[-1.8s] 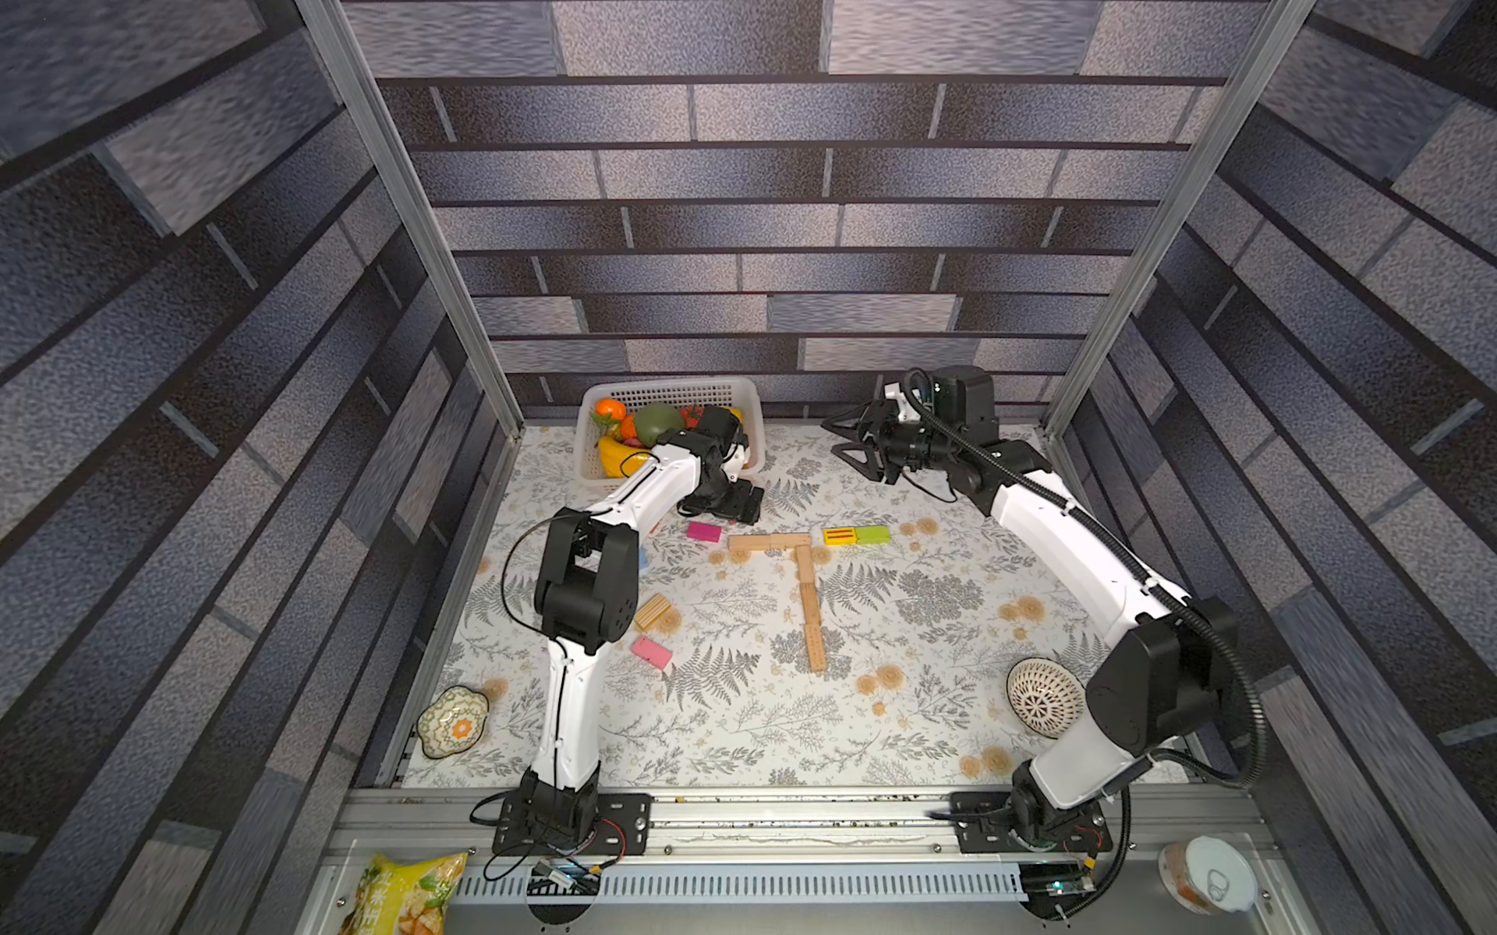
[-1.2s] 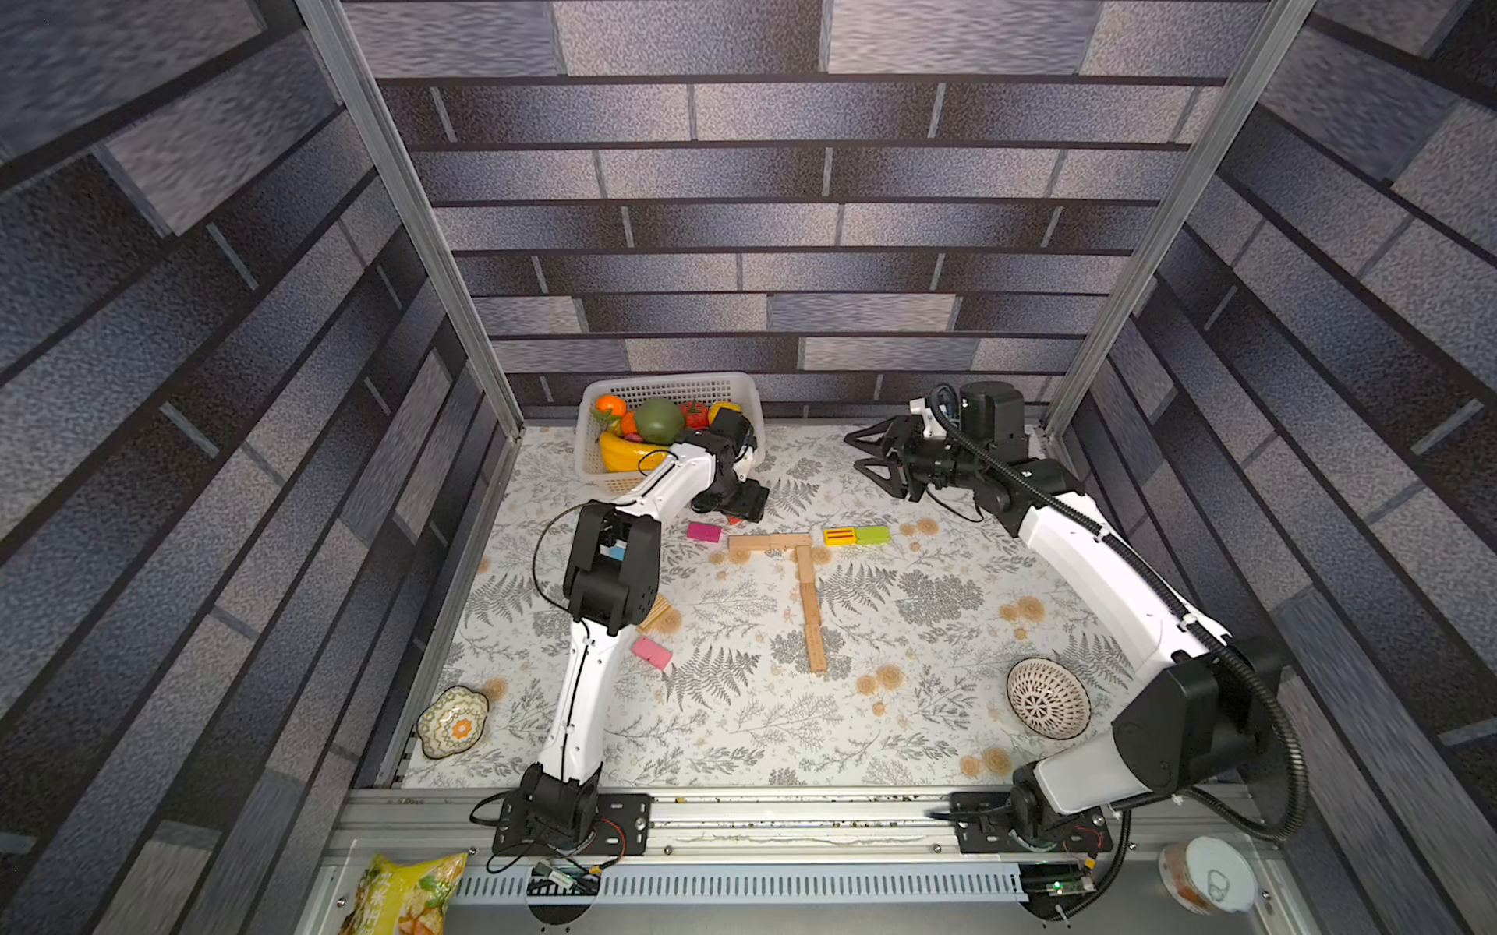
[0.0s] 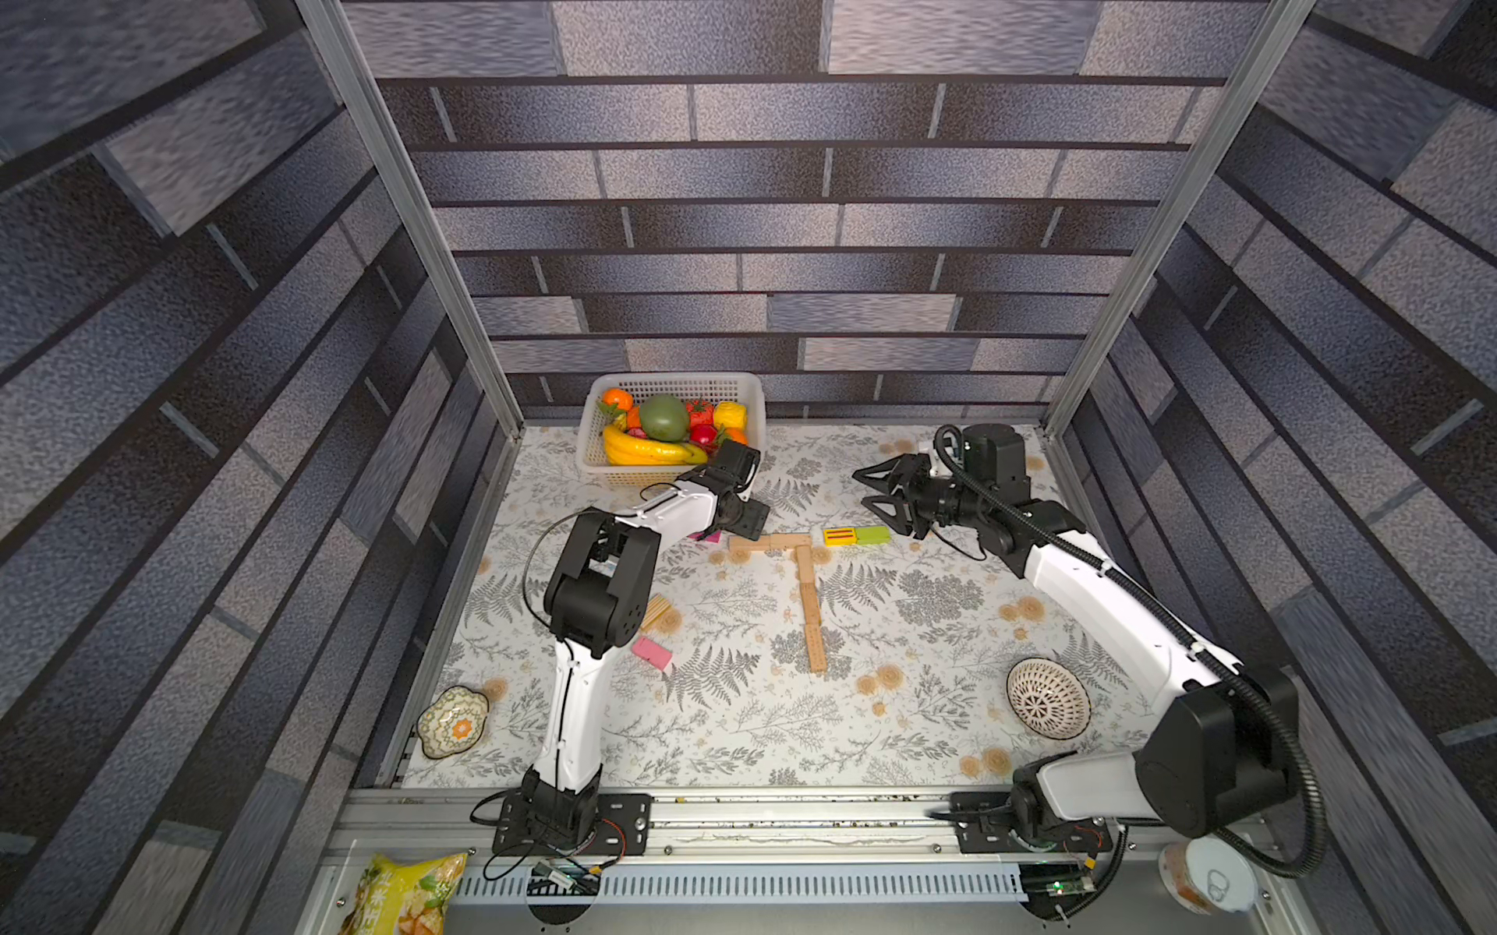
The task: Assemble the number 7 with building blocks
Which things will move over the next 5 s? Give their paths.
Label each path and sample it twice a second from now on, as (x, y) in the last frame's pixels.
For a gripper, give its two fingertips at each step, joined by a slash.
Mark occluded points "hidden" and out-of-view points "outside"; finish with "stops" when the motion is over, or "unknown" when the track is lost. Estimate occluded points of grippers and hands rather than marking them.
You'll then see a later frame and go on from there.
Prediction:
robot's left gripper: (720, 508)/(757, 522) (735, 508)/(770, 521) (744, 513)/(771, 524) (743, 508)/(776, 521) (751, 507)/(777, 517) (759, 510)/(772, 515) (760, 507)/(773, 513) (825, 515)/(840, 524) (892, 629)/(909, 638) (879, 617)/(919, 635) (709, 547)/(755, 543)
robot's right gripper: (856, 474)/(863, 499) (864, 479)/(871, 505) (865, 480)/(871, 506) (864, 487)/(871, 513) (865, 487)/(872, 512) (867, 488)/(873, 513) (873, 494)/(880, 519) (940, 506)/(952, 533) (996, 574)/(1023, 600) (995, 590)/(1021, 617) (948, 625)/(978, 649)

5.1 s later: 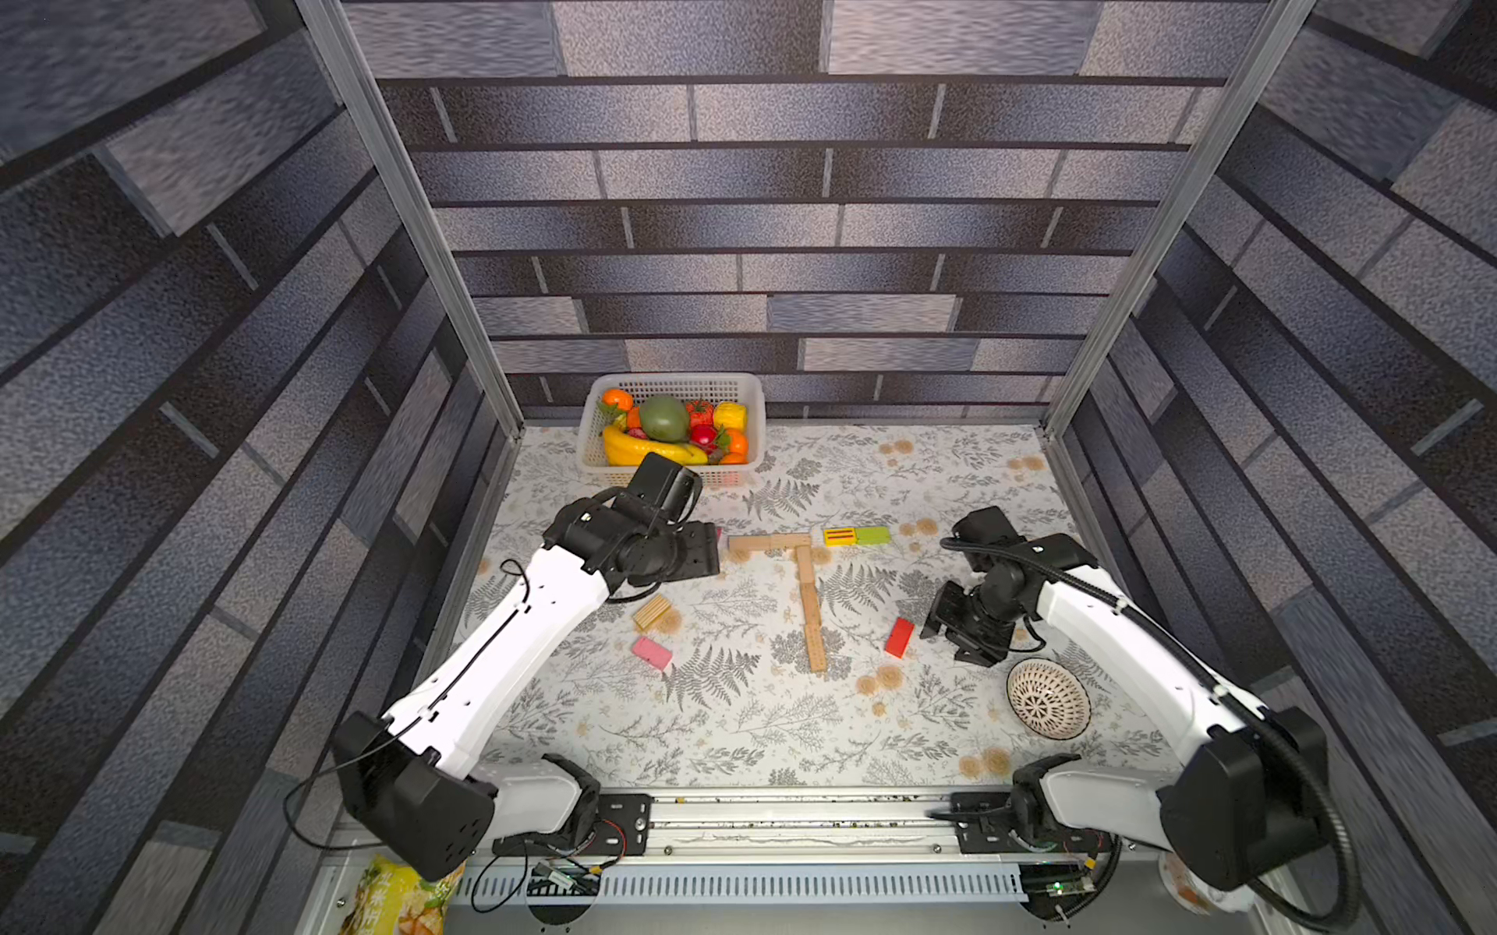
red block: (898, 636) (898, 636) (898, 612) (898, 584) (897, 580) (897, 576) (895, 567) (893, 564) stops
robot's left gripper: (670, 564)/(717, 556) (640, 605)/(686, 593) (638, 610)/(684, 596) (629, 624)/(674, 608) (624, 631)/(669, 613) (633, 625)/(677, 608) (635, 622)/(680, 606) (634, 624)/(679, 607) (628, 627)/(673, 609) (625, 628)/(669, 611) (610, 632)/(653, 612)
robot's right gripper: (922, 635)/(954, 656) (886, 634)/(918, 649) (888, 642)/(911, 652) (882, 591)/(900, 594) (887, 590)/(903, 590) (891, 581)/(907, 579) (886, 570)/(902, 569) (885, 570)/(901, 569) (882, 563)/(897, 562) (876, 561)/(904, 559) (881, 494)/(913, 505)

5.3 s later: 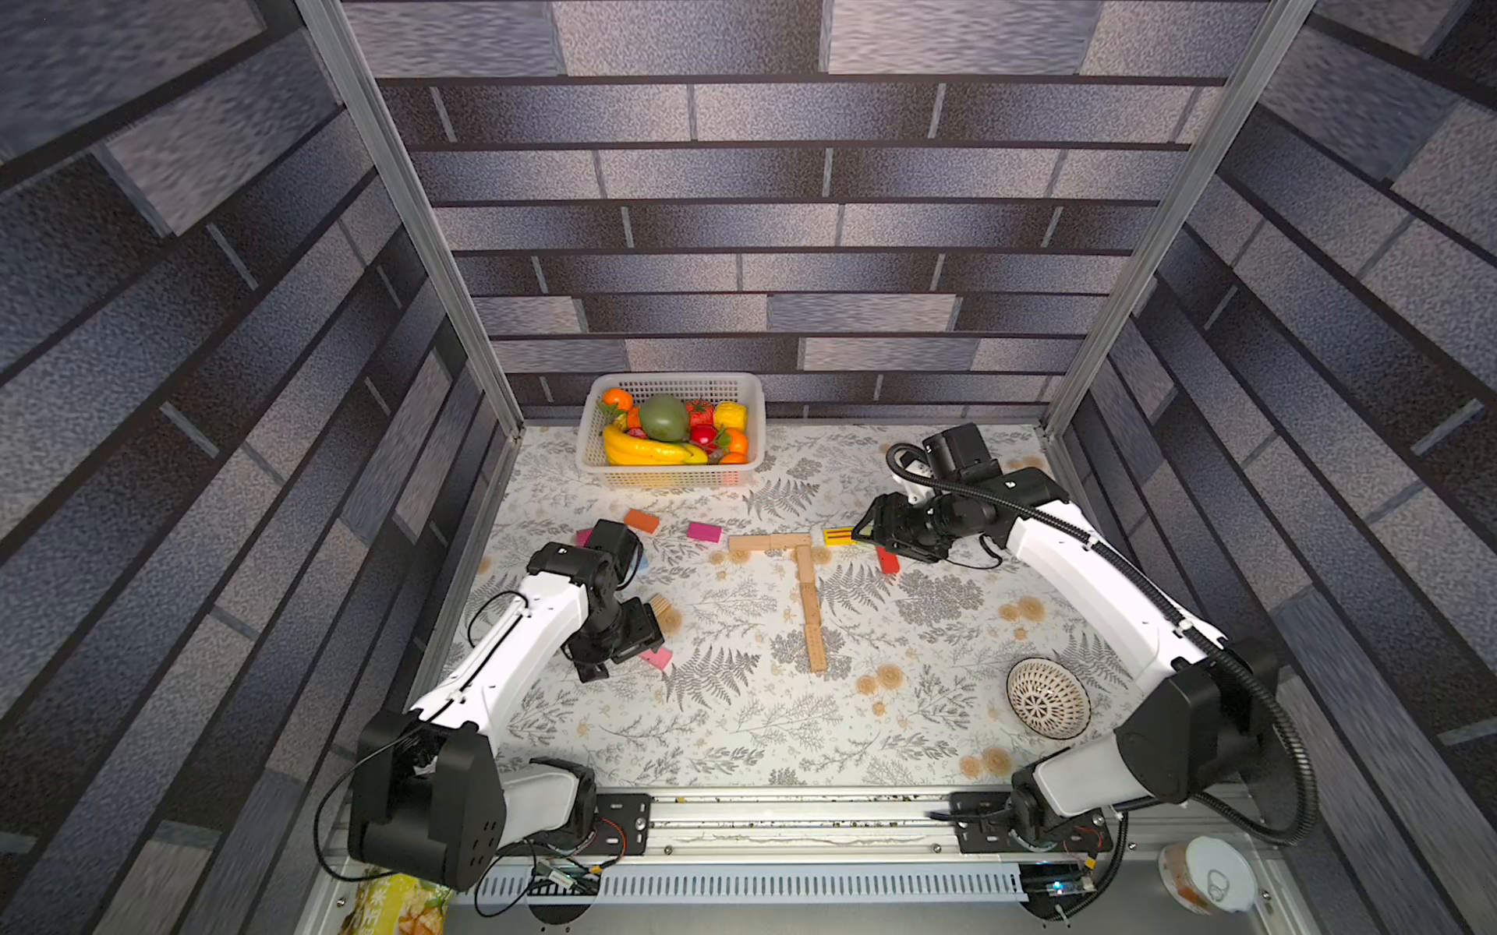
light pink block: (653, 652) (662, 640) (671, 627) (681, 615) (858, 608) (935, 617) stops
robot's left gripper: (608, 673)/(654, 650) (630, 689)/(663, 650) (642, 679)/(660, 657) (688, 623)/(695, 617) (890, 605)/(899, 604) (938, 626)/(947, 625) (910, 626)/(940, 622) (836, 604)/(872, 600) (692, 612)/(729, 596) (683, 614)/(719, 596) (676, 629)/(711, 609)
robot's right gripper: (853, 534)/(884, 546) (845, 552)/(874, 564) (857, 558)/(886, 570) (872, 562)/(903, 575) (981, 546)/(1019, 568) (992, 548)/(1033, 569) (991, 556)/(1032, 577) (970, 579)/(1036, 609) (921, 628)/(959, 644) (916, 623)/(943, 631) (919, 629)/(939, 633)

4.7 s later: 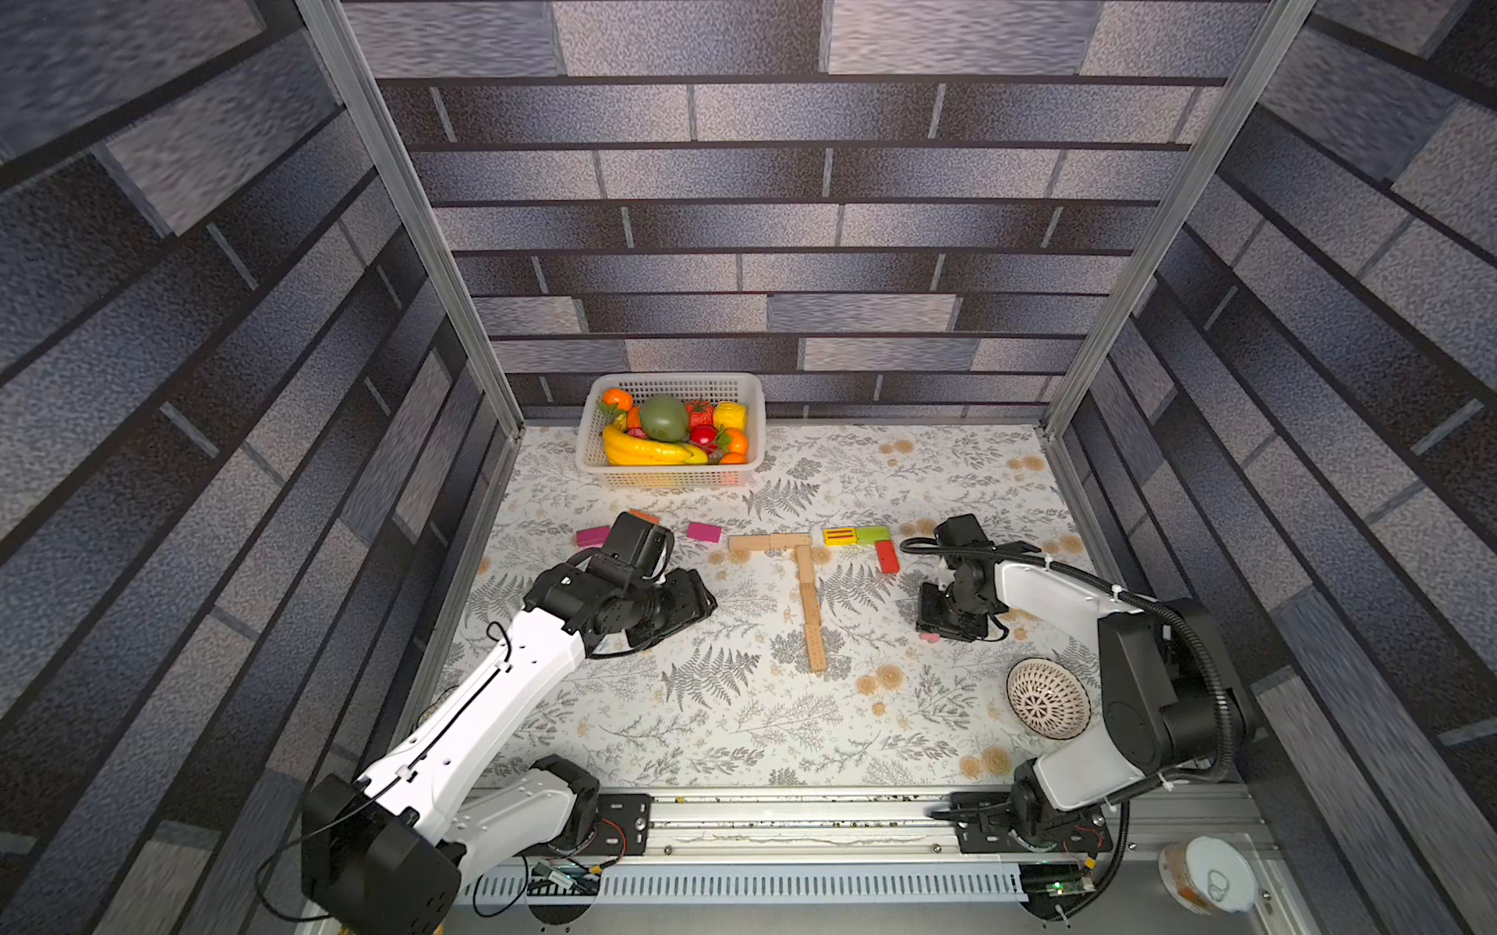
light pink block: (931, 622) (919, 612) (908, 603) (903, 597) (902, 595) stops
robot's left gripper: (679, 623)/(715, 604) (673, 635)/(708, 614) (670, 639)/(705, 617) (663, 649)/(698, 625) (662, 651)/(696, 627) (661, 653)/(695, 629) (658, 655)/(692, 631) (646, 651)/(679, 624) (605, 631)/(645, 605) (631, 612)/(673, 612) (633, 610)/(672, 614)
robot's right gripper: (918, 627)/(940, 633) (914, 628)/(932, 630) (894, 610)/(910, 610) (889, 602)/(905, 600) (888, 600)/(904, 598) (887, 597)/(903, 596) (883, 598)/(908, 596) (880, 544)/(917, 549) (879, 562)/(910, 581) (878, 567)/(906, 590) (885, 571)/(913, 593)

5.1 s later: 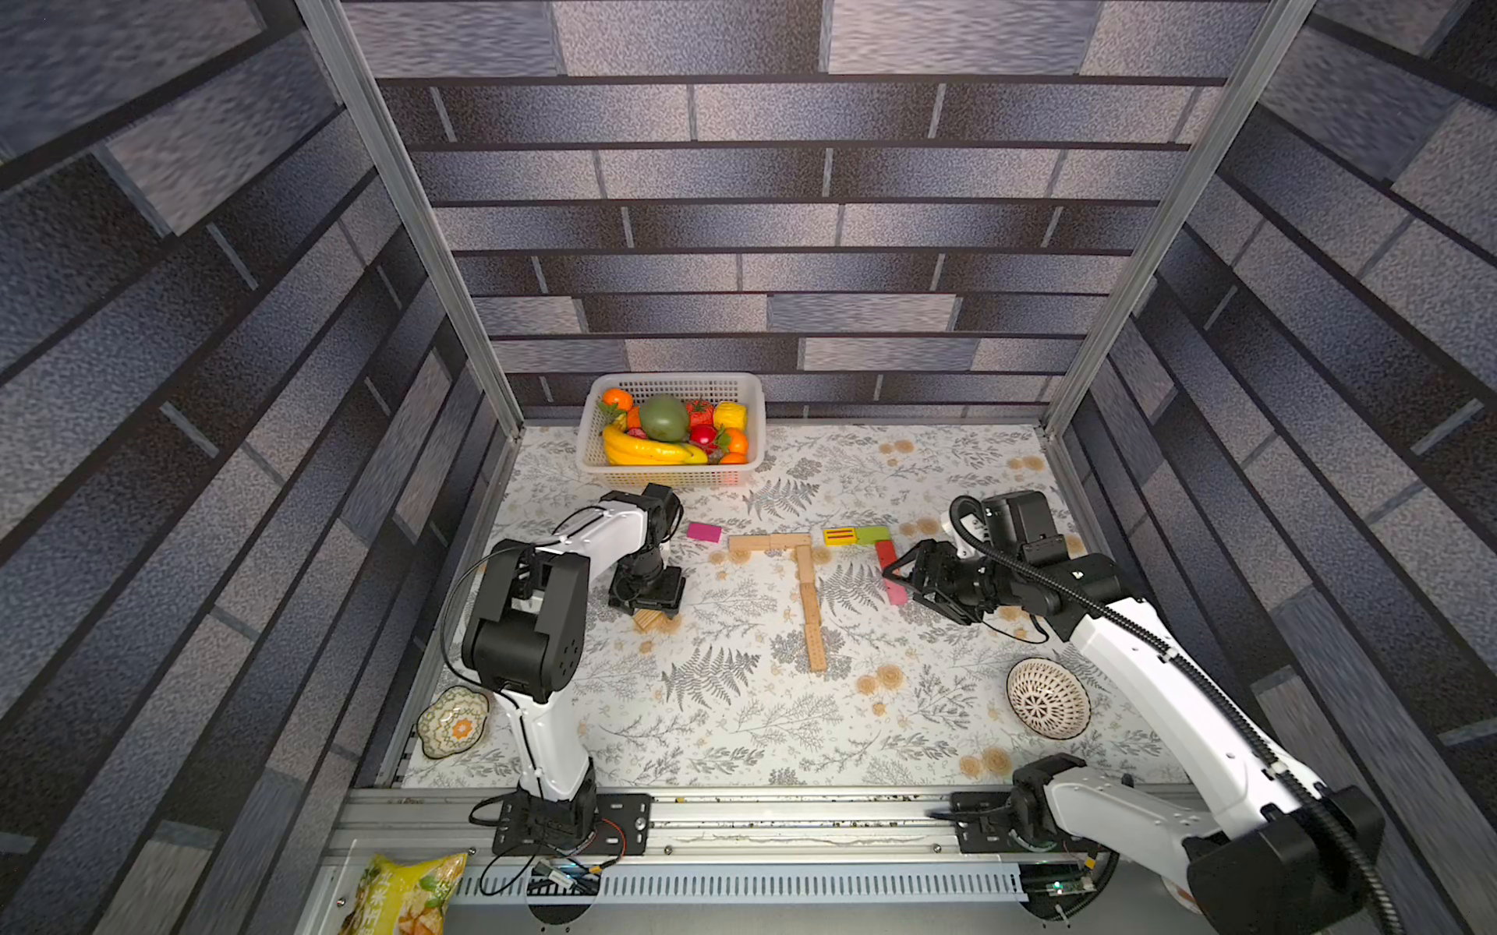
plain wooden block: (653, 612) (655, 617) (658, 617) (687, 621) (778, 638) (870, 656) (885, 665) (890, 665) (894, 664) hidden hidden
robot's left gripper: (635, 612)/(672, 616) (647, 625)/(666, 627) (650, 622)/(667, 623) (681, 624)/(699, 621) (778, 645)/(796, 638) (867, 654)/(885, 650) (879, 670)/(905, 665) (834, 630)/(868, 621) (667, 635)/(695, 611) (658, 649)/(686, 624) (651, 651)/(678, 624)
robot's right gripper: (885, 572)/(914, 595) (887, 573)/(915, 597) (886, 572)/(916, 595) (913, 578)/(949, 599) (935, 575)/(973, 596) (949, 584)/(988, 606) (959, 607)/(999, 630) (958, 613)/(999, 636) (901, 658)/(939, 669) (879, 671)/(909, 676) (886, 674)/(907, 677)

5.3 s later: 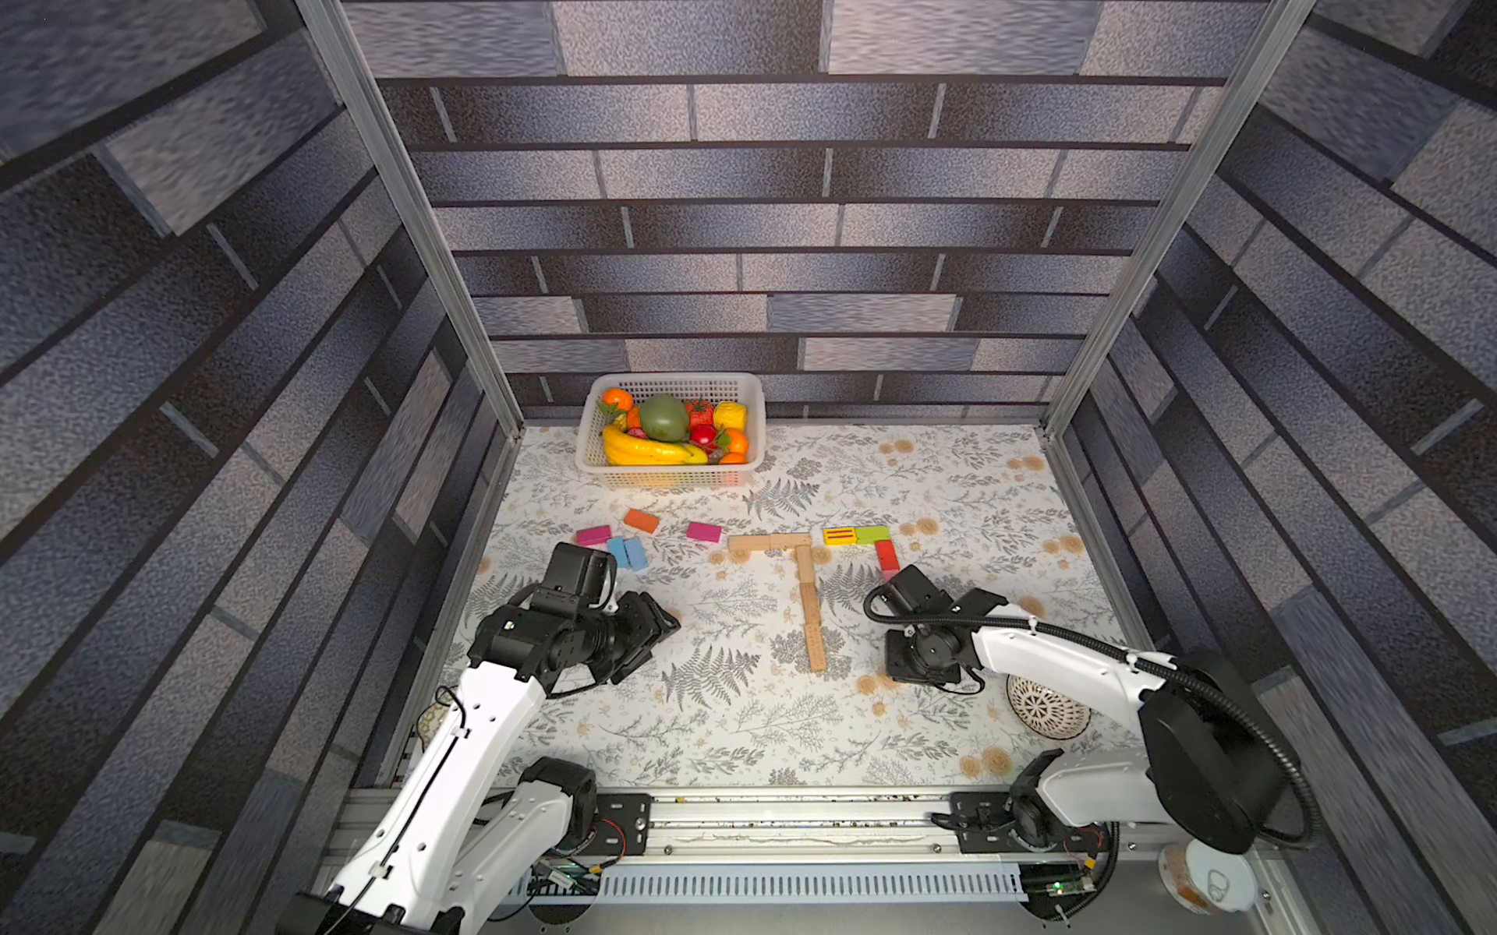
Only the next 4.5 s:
robot's left gripper: (652, 653)/(679, 626) (648, 663)/(674, 634) (637, 665)/(663, 636) (638, 670)/(664, 641) (637, 673)/(664, 645) (637, 673)/(664, 645) (638, 674)/(665, 645) (638, 672)/(665, 643) (626, 637)/(652, 608) (601, 602)/(648, 564)
robot's right gripper: (892, 670)/(910, 672) (905, 650)/(922, 650) (905, 650)/(922, 649) (904, 646)/(920, 644) (901, 637)/(917, 635) (900, 632)/(915, 631) (898, 628)/(914, 627) (891, 627)/(918, 626) (892, 530)/(939, 535) (889, 516)/(928, 543)

